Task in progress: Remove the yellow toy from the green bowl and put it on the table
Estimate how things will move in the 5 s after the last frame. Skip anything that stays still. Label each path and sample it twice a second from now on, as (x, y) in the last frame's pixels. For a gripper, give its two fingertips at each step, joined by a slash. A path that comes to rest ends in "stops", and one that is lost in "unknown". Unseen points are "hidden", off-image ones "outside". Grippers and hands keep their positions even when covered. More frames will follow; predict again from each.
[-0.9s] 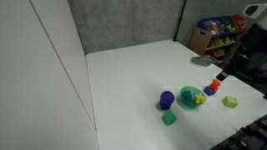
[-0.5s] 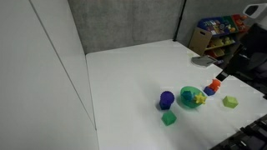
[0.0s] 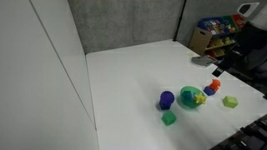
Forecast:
yellow star-shaped toy: (200, 99) (200, 99) (200, 99) (200, 99) (200, 99) (200, 99) (200, 100) (200, 93) (205, 82) (208, 75) (204, 81)
gripper: (224, 67)/(216, 76) (217, 63)/(207, 70) (213, 71)/(204, 77) (209, 82)/(201, 87) (210, 90)/(202, 96) (207, 94)/(199, 100) (200, 97)/(195, 101) (199, 91)/(196, 93) (205, 81)/(202, 83) (210, 70)/(206, 72) (210, 67)/(202, 71)

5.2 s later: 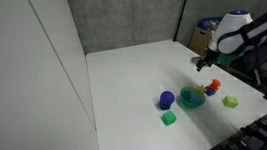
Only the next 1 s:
gripper: (209, 67)/(199, 71) (206, 64)/(196, 67) (221, 54)/(210, 57)

